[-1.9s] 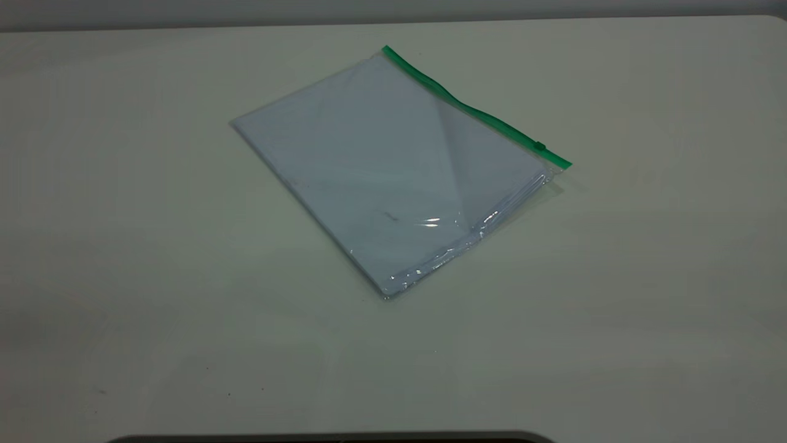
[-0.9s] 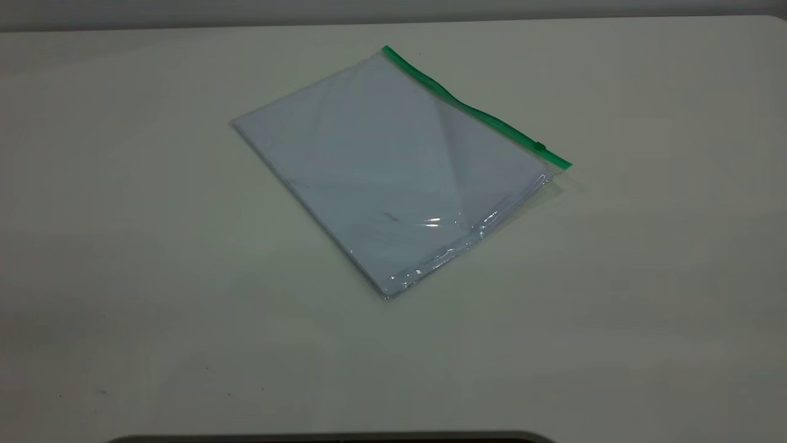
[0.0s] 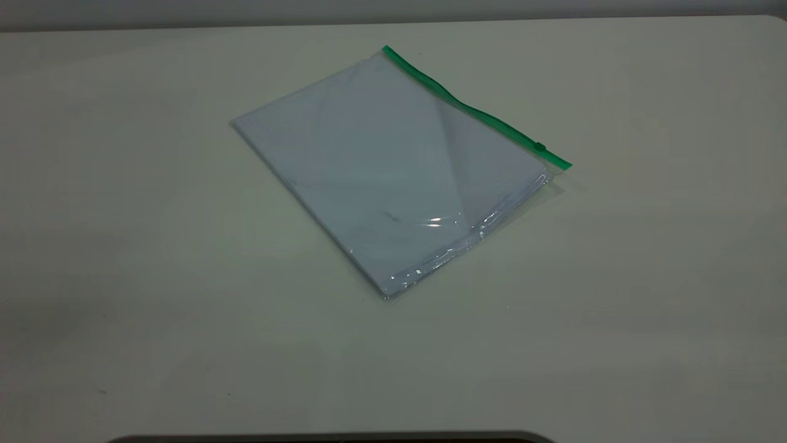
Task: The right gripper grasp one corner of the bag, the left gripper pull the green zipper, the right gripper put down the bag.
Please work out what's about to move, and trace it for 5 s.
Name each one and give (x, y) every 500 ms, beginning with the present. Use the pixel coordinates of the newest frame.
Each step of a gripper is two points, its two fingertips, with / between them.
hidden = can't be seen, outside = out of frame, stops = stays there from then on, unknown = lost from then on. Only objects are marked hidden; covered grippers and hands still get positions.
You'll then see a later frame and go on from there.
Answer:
clear document bag with green zipper: (396, 169) (396, 169) (396, 169) (396, 169) (396, 169) (396, 169) (396, 169) (396, 168) (395, 167) (378, 172) (360, 177)
robot's left gripper: outside outside outside outside outside outside outside outside outside outside (304, 3)/(329, 14)
robot's right gripper: outside outside (754, 111)/outside (587, 132)/(633, 139) (574, 141)/(599, 158) (557, 164)/(580, 180) (538, 153)/(558, 173) (509, 164)/(530, 180) (516, 169)/(520, 172) (493, 156)/(494, 156) (478, 123)/(479, 122)

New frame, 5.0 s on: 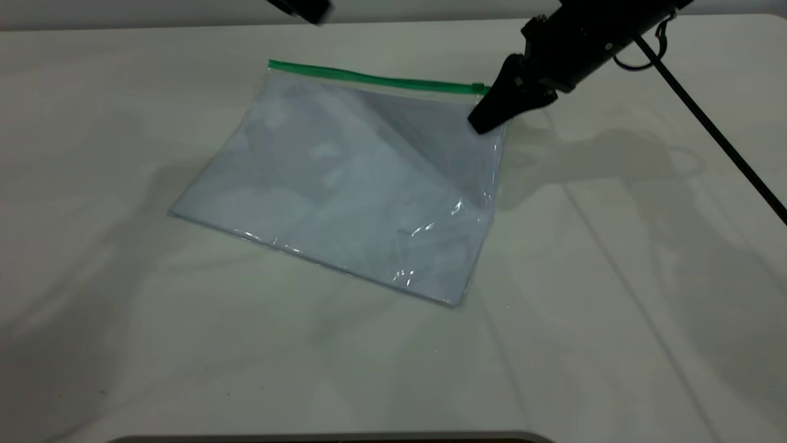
clear document bag with green zipper: (360, 177) (357, 181) (353, 182) (349, 183) (341, 190) (342, 192) (343, 190) (345, 187) (346, 183) (362, 182) (387, 178)
robot's left gripper: (304, 3)/(329, 14) (400, 44)/(415, 64) (445, 23)/(456, 47) (444, 71)/(455, 90) (447, 73)/(459, 92) (453, 89)/(462, 103) (458, 95)/(460, 100) (458, 93)/(460, 95) (448, 84)/(449, 87) (433, 78)/(435, 80) (410, 74)/(412, 77)
robot's right gripper: (478, 123)/(479, 122) (467, 128)/(468, 128) (465, 122)/(466, 122) (463, 124)/(464, 124) (451, 130)/(452, 130) (453, 132)/(454, 131) (453, 131)/(454, 130) (461, 124)/(462, 123) (462, 114)/(463, 114) (480, 100)/(481, 100) (511, 96)/(511, 96)

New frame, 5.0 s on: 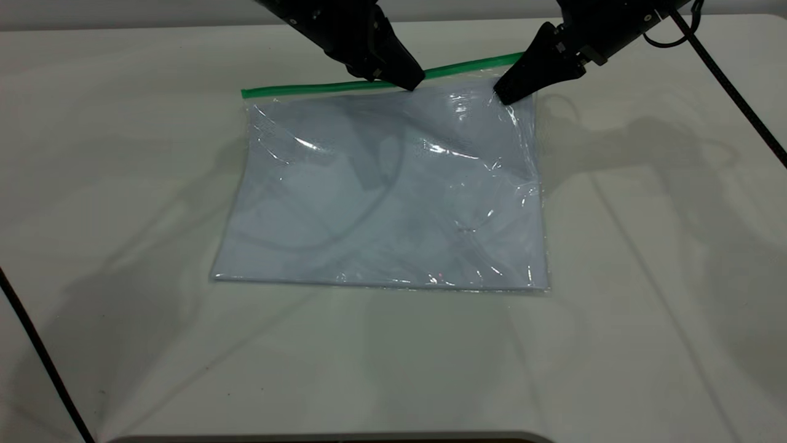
clear document bag with green zipper: (387, 178) (424, 169) (447, 169) (456, 171) (466, 170) (473, 171) stops
robot's left gripper: (410, 74)/(412, 77) (365, 65)/(367, 68) (319, 66)/(321, 69) (308, 70)/(310, 73) (300, 70)/(304, 75) outside outside outside outside outside outside
robot's right gripper: (511, 96)/(511, 96) (553, 89)/(554, 89) (577, 90)/(578, 90) (580, 92)/(581, 91) (580, 90)/(581, 89) (579, 88)/(595, 79) (619, 7)/outside outside outside outside outside

